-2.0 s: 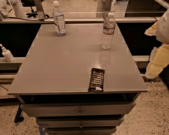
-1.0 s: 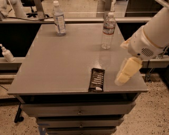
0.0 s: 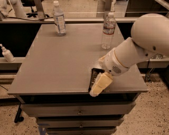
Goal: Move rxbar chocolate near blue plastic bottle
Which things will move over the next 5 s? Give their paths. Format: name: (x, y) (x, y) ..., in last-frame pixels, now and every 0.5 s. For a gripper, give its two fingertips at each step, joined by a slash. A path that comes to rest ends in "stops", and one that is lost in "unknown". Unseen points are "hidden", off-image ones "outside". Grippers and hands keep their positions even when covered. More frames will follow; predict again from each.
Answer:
black rxbar chocolate bar: (97, 80) (97, 80) (96, 83) (96, 82) (97, 82) (92, 72) (82, 55) (82, 55) (81, 56) (76, 47) (73, 39)
robot gripper: (92, 95)/(99, 61) (91, 95)/(97, 64) (90, 91)/(93, 71) (91, 88)/(93, 72) (91, 85)/(92, 72) (89, 68)/(88, 62) (82, 48)/(81, 45) (81, 48)/(80, 45) (81, 49)/(80, 46) (78, 41)/(76, 38) (76, 34)/(74, 31)

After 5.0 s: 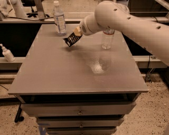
black rxbar chocolate bar: (73, 39) (72, 36) (71, 35) (69, 34) (67, 34) (67, 36) stops
robot gripper: (76, 34)/(74, 31) (75, 32)/(74, 28) (74, 31)/(73, 27) (72, 30)/(71, 27) (71, 30)/(70, 27) (66, 31)/(70, 26) (59, 32)/(72, 25) (58, 34)/(74, 25) (59, 37)/(76, 26) (59, 41)/(78, 27) (68, 47)/(87, 30)

